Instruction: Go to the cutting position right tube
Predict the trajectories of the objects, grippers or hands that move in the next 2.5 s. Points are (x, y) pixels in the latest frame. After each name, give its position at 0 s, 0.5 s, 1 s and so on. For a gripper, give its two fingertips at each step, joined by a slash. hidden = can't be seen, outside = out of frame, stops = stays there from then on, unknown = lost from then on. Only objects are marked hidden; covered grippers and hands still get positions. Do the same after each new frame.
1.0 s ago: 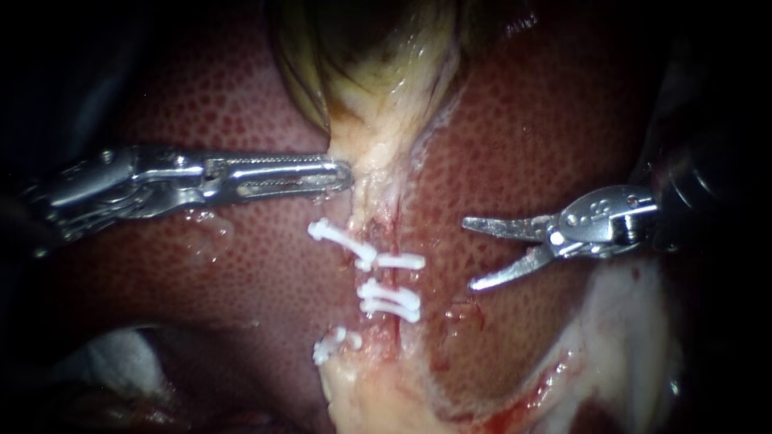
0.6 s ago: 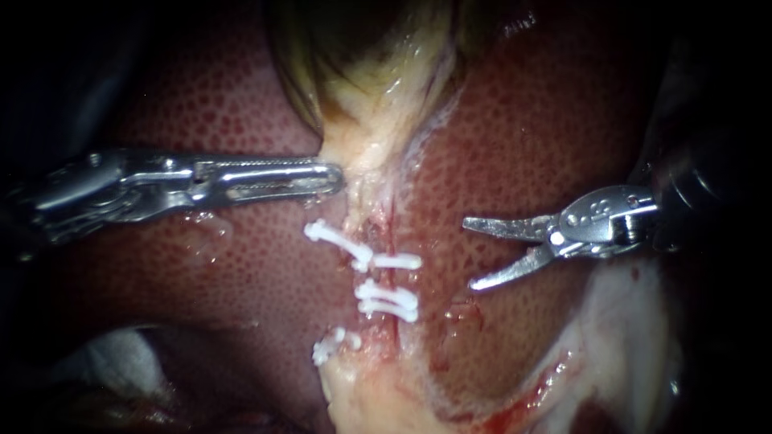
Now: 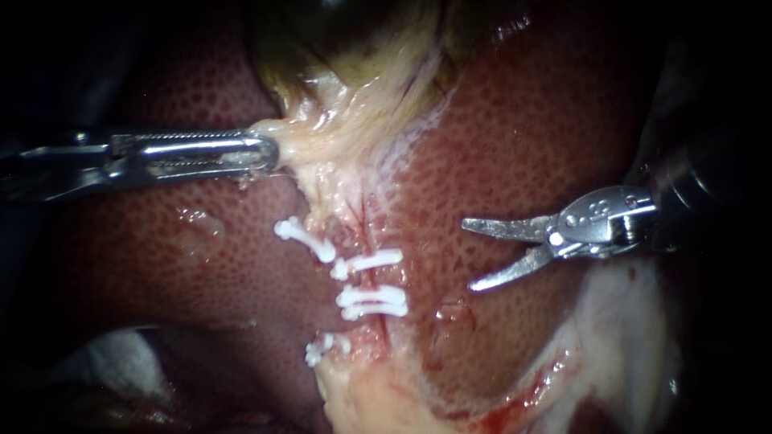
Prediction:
right gripper: (462, 224)/(470, 287) (423, 236)/(420, 294) (390, 254)/(380, 307) (369, 264)/(353, 313) (363, 276)/(346, 325) (345, 280)/(324, 325)

